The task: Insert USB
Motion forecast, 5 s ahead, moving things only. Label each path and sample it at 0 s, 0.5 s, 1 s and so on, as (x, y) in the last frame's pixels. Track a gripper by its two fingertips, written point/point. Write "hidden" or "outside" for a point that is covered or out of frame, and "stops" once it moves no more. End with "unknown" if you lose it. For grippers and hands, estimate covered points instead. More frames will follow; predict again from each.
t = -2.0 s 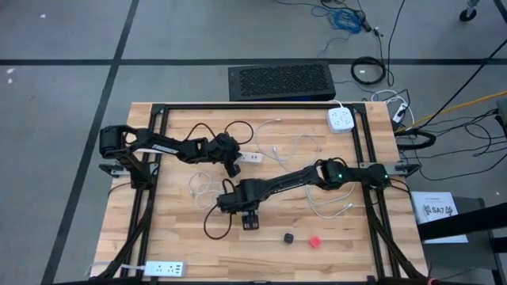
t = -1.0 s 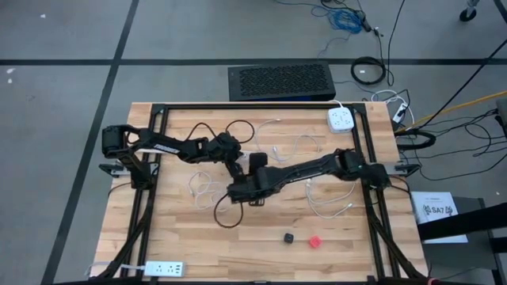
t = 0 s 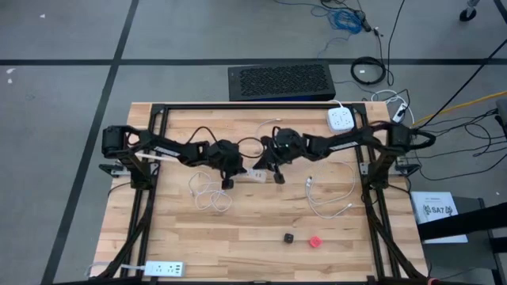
long white power strip: (246, 173) (246, 173) (246, 173) (246, 173) (246, 173) (246, 172) (246, 172) (221, 168) (180, 161) stops
white USB cable: (288, 147) (291, 147) (293, 146) (294, 146) (295, 146) (298, 148) (301, 149) stops
robot's right gripper: (253, 168)/(253, 168) (256, 162)/(256, 162) (287, 145)/(290, 141) (292, 143)/(301, 137) (290, 147)/(296, 143) (280, 141)/(280, 141) (275, 140)/(276, 138) (281, 142)/(282, 141) (281, 146)/(284, 139) stops

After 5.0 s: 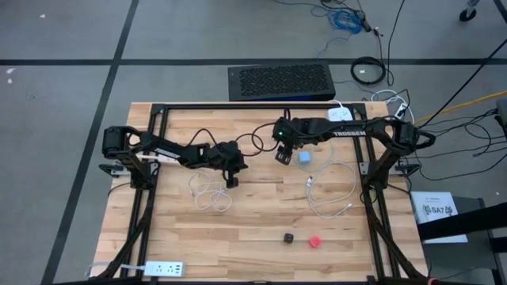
light blue USB charger: (304, 158) (304, 158) (304, 158) (304, 158) (304, 158) (303, 157) (293, 153) (267, 144) (258, 147) (248, 151) (246, 151)
robot's left gripper: (247, 167)/(247, 167) (247, 167)/(247, 167) (247, 167)/(247, 167) (238, 160)/(238, 160) (240, 158)/(240, 158) (243, 156)/(243, 156) (246, 148)/(246, 148) (243, 151)/(243, 151) (247, 150)/(246, 158) (248, 155)/(245, 167) (249, 152)/(246, 164)
robot's right gripper: (279, 149)/(284, 140) (279, 147)/(285, 137) (297, 155)/(304, 145) (301, 159)/(309, 148) (297, 158)/(307, 150) (297, 157)/(302, 153) (284, 149)/(289, 143) (253, 146)/(256, 139) (244, 156)/(246, 147) stops

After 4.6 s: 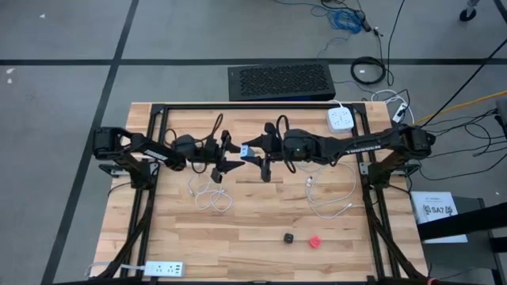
light blue USB charger: (246, 151) (246, 151) (246, 150) (248, 150) (250, 150) (255, 153) (265, 160) (275, 166) (279, 166) (279, 166) hidden
robot's left gripper: (247, 154)/(244, 166) (249, 152)/(246, 164) (250, 149)/(247, 162) (252, 149)/(251, 157) (253, 152)/(253, 152) (253, 151)/(253, 152) (249, 151)/(249, 151) (248, 152)/(248, 152) stops
robot's right gripper: (241, 154)/(243, 145) (240, 155)/(242, 146) (239, 156)/(241, 146) (239, 157)/(241, 148) (241, 155)/(243, 146) (257, 161)/(259, 153) (257, 163)/(259, 156) (257, 163)/(262, 147) (273, 170)/(277, 154) (276, 172)/(278, 161) (265, 168)/(266, 161)

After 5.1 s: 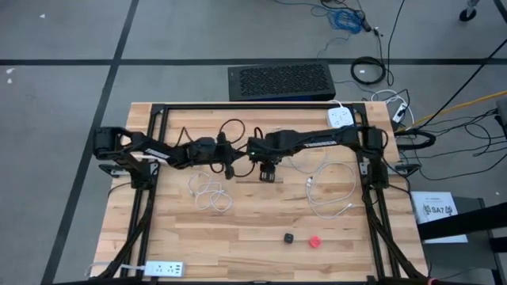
robot's left gripper: (246, 154)/(246, 154) (239, 158)/(239, 158) (244, 157)/(242, 166) (244, 150)/(244, 161) (244, 158)/(242, 169) (245, 154)/(243, 165) (244, 155)/(241, 167) (244, 156)/(241, 168) (246, 154)/(242, 166) (248, 155)/(245, 168) (249, 155)/(247, 166)
robot's right gripper: (263, 165)/(264, 158) (244, 159)/(246, 150) (242, 157)/(244, 148) (240, 162)/(242, 153) (240, 161)/(242, 152) (239, 162)/(241, 153) (239, 165)/(241, 156) (240, 165)/(242, 156) (240, 166)/(242, 156) (240, 167)/(242, 158) (239, 170)/(242, 153)

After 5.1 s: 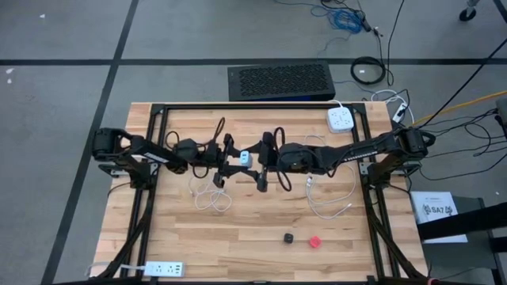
square white power strip: (340, 120) (340, 120) (340, 120) (340, 120) (340, 120) (335, 122) (311, 136) (304, 142) (301, 139) (273, 150) (274, 161)
white USB cable: (295, 152) (295, 152) (295, 152) (295, 152) (295, 152) (295, 153) (290, 158) (286, 164) (284, 165) stops
robot's right gripper: (239, 170)/(242, 153) (253, 169)/(255, 152) (308, 134)/(308, 133) (336, 123)/(336, 123) (344, 120)/(344, 120) (332, 127)/(332, 127) (303, 140)/(303, 140) (305, 137)/(305, 137) (306, 131)/(306, 131) (280, 150)/(280, 150) (277, 157)/(277, 157)

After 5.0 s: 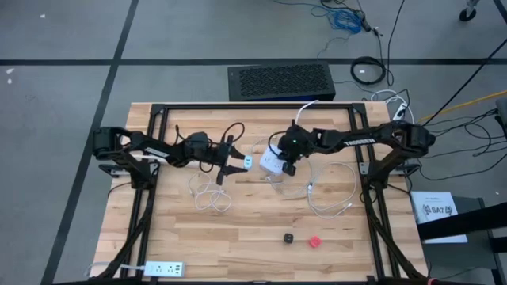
robot's right gripper: (277, 157)/(277, 157) (263, 164)/(264, 163) (254, 167)/(257, 152) (254, 170)/(257, 154) (249, 171)/(250, 158) (249, 168)/(250, 160) (251, 163)/(253, 154) (260, 154)/(262, 145) (273, 146)/(277, 140) stops

